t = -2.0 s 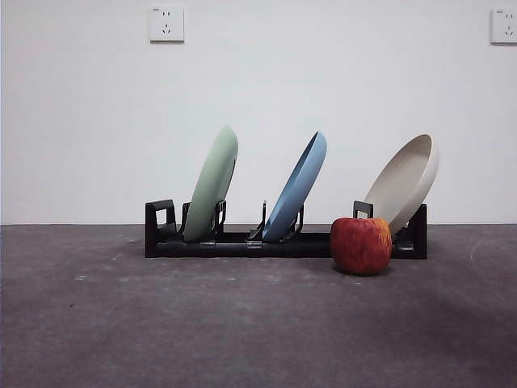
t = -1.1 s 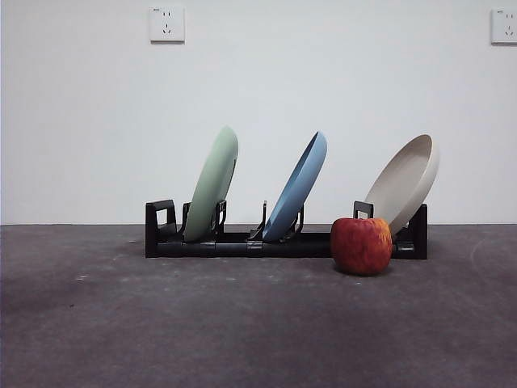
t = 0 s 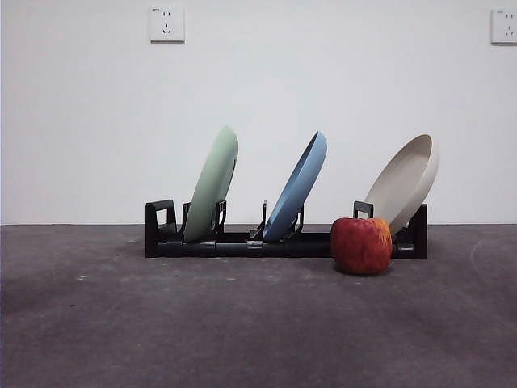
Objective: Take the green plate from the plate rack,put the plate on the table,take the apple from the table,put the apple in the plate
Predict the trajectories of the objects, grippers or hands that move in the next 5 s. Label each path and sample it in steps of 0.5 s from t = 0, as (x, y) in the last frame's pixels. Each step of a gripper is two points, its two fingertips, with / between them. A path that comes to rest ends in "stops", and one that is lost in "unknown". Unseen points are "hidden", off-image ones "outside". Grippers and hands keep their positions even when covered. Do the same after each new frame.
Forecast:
green plate: (211, 183) (211, 183) (211, 183) (211, 183) (213, 183) (213, 135) (179, 65) (182, 141) (216, 266) (222, 284) (225, 291)
left gripper: outside (84, 27)/(119, 1) (183, 95)/(226, 65) (203, 170)/(250, 155) (225, 163)/(232, 164) (221, 105)/(228, 107) (194, 31)/(200, 32) (192, 133)/(195, 143) (200, 272)/(198, 293) (213, 280)/(214, 315) (236, 106)/(239, 126)

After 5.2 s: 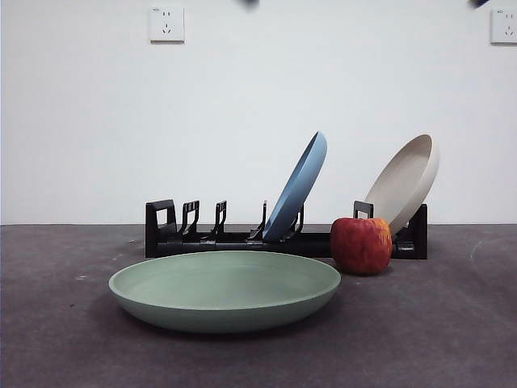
red apple: (361, 246) (361, 246) (361, 246) (361, 246) (353, 205) (308, 217) (260, 259) stops
right gripper: (473, 6)/(515, 16) (357, 174)/(427, 184) (329, 227)/(396, 234) (327, 243)/(393, 245) (324, 199)/(384, 202) (276, 212)/(342, 211) (224, 253)/(297, 248) (239, 207)/(320, 212) (363, 44)/(443, 95) outside outside

